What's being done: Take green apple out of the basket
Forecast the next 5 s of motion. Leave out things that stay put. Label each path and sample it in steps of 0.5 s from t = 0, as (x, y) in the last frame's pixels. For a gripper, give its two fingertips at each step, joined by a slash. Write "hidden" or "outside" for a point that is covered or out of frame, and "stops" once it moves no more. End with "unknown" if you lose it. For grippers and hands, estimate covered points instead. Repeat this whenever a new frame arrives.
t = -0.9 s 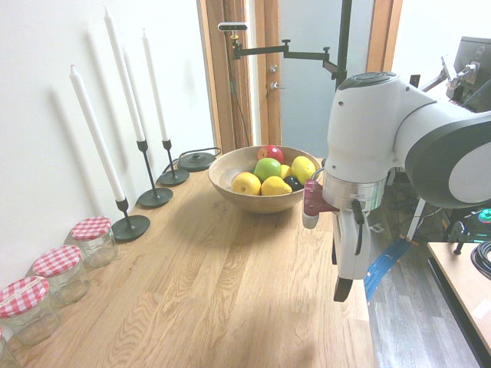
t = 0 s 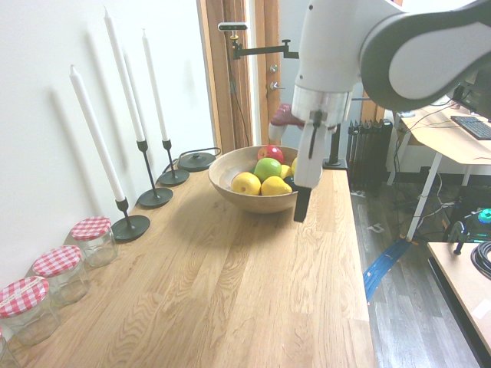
green apple: (268, 170) (268, 170) (268, 170) (268, 170) (267, 172) (262, 159) (239, 168) (225, 213) (234, 255) (249, 267) (248, 259)
gripper: (303, 193)/(298, 216) (286, 157)/(277, 173) (278, 146)/(268, 158) (273, 165)/(262, 177) (272, 170)/(262, 183) (269, 164)/(261, 174) (244, 155)/(235, 167) (227, 202)/(219, 223) (240, 248)/(233, 274) (253, 254)/(247, 279) (254, 248)/(248, 271)

